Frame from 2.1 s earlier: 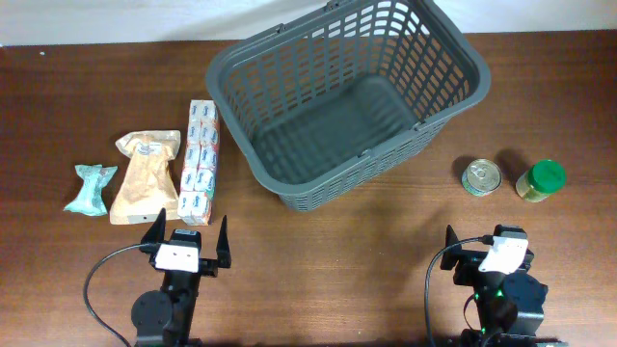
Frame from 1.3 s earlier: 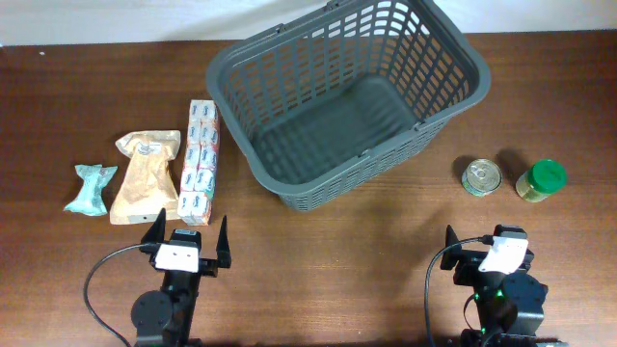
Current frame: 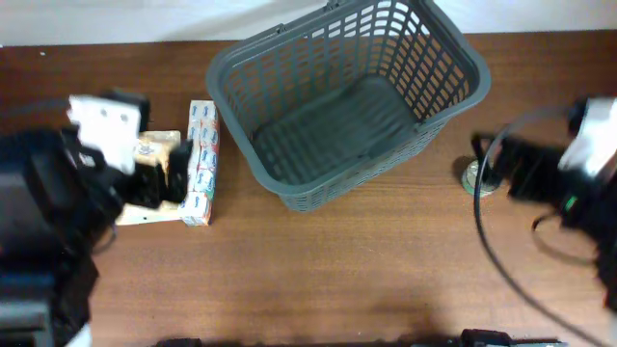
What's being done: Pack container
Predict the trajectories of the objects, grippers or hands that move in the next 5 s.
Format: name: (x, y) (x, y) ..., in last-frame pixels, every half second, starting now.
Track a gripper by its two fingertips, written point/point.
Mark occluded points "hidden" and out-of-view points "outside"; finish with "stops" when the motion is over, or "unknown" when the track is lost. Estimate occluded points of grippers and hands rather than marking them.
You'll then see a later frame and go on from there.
grey plastic basket: (348, 100) (348, 100) (348, 100) (348, 100) (346, 99) (345, 96) (346, 91) (350, 82) stops
robot's left gripper: (117, 105)/(188, 121) (135, 85)/(191, 102) (249, 128)/(249, 128) (314, 187)/(314, 187) (333, 204)/(333, 204) (327, 196)/(327, 196) (305, 180)/(305, 180) (284, 154)/(284, 154) (271, 147)/(271, 147) (217, 127)/(265, 142) (131, 127)/(205, 137)
robot's right gripper: (478, 132)/(532, 142) (481, 46)/(515, 48) (456, 58)/(456, 58) (440, 65)/(440, 65) (428, 78)/(428, 78) (444, 96)/(444, 96) (453, 106)/(453, 106) (435, 110)/(435, 110) (429, 113)/(429, 113) (425, 72)/(451, 72) (615, 62)/outside

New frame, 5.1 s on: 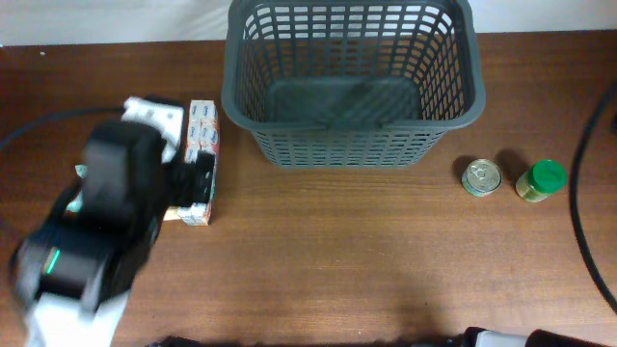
long tissue multipack: (200, 162) (200, 162) (200, 162) (195, 148) (176, 94) hidden (362, 43) (345, 81) (339, 93) (336, 88) (335, 88)
robot's left gripper: (137, 130)/(205, 139) (152, 143)/(200, 143) (191, 173)/(225, 175) (209, 175)/(213, 175) (171, 58)/(179, 59) outside (346, 36)/(346, 46) (337, 59)/(337, 69) (313, 11)/(336, 60) (102, 40)/(169, 59) (116, 163)/(160, 157)

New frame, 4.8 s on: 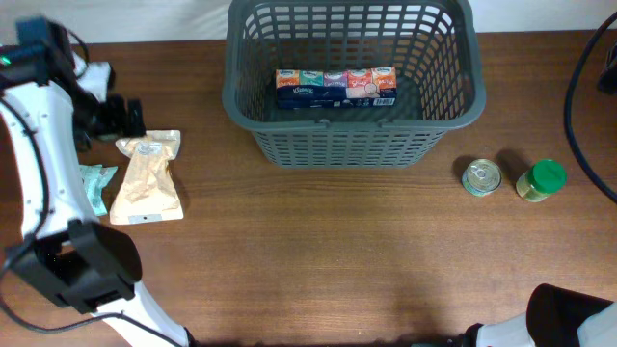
tan paper pouch: (147, 177) (147, 177) (148, 181) (198, 53) (337, 32) (347, 68) (357, 105) (361, 120) stops
robot's left gripper: (94, 127)/(145, 121) (127, 173)/(169, 170) (155, 184)/(155, 184) outside (374, 13)/(374, 13) (379, 91)/(379, 99) (319, 20)/(339, 46) (111, 69)/(143, 76) (76, 170)/(108, 165) (83, 183)/(114, 179) (102, 189)/(103, 189)

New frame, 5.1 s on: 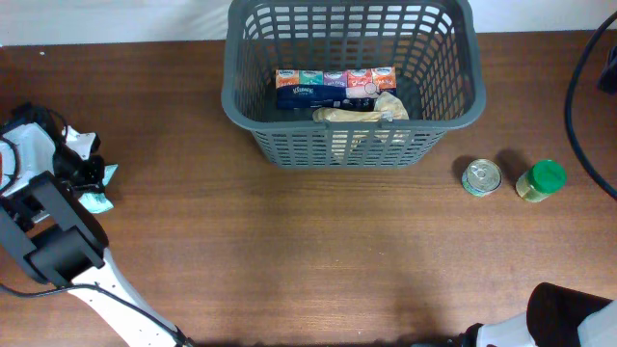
small teal packet: (93, 189) (197, 134) (308, 75) (308, 106) (291, 122) stops
robot's left gripper: (102, 189)/(104, 189) (117, 35)/(119, 35) (314, 13)/(314, 15) (312, 112)/(313, 113) (301, 42)/(323, 86) outside/(172, 7) (86, 108)/(140, 104) (94, 115)/(146, 111) stops
robot's right gripper: outside outside outside outside outside outside outside (578, 135)/outside (523, 160)/(560, 190) (515, 170)/(547, 199) (521, 173)/(545, 195)

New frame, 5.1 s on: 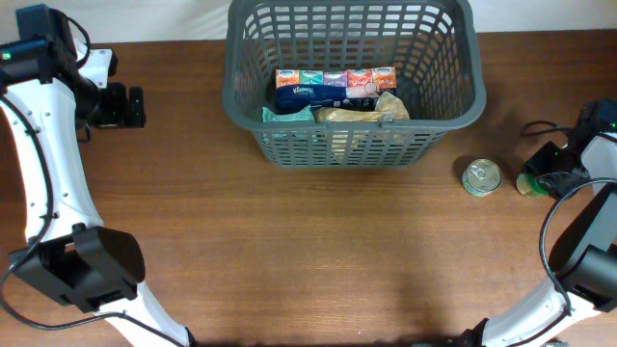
green-lidded jar: (540, 179) (558, 151) (528, 84) (456, 26) hidden hidden hidden hidden hidden hidden hidden
robot's right gripper: (528, 174)/(545, 191) (526, 176)/(545, 193) (559, 40)/(591, 53) (387, 55)/(412, 50) (390, 109)/(414, 106) (388, 116)/(429, 111) (414, 25)/(467, 21) outside (491, 145)/(527, 166) (461, 156)/(501, 167) (461, 167)/(498, 176)

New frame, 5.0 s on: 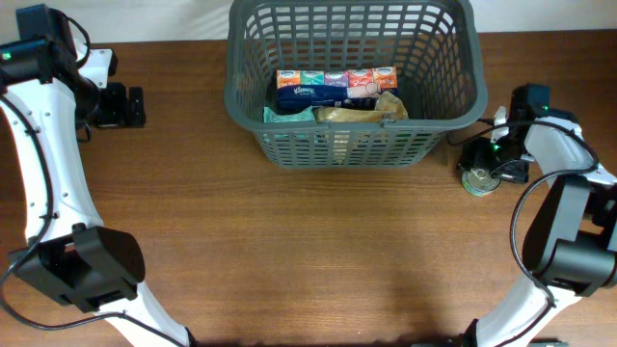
small tin can: (481, 177) (481, 177) (480, 177) (496, 162) (519, 141) hidden hidden hidden hidden hidden hidden
robot's right gripper: (461, 167)/(498, 176) (458, 173)/(493, 182) (464, 175)/(491, 182) (472, 172)/(498, 182) (530, 91)/(560, 104) (457, 17)/(498, 13) (364, 91)/(391, 87) (352, 126)/(384, 117) (436, 9)/outside outside outside

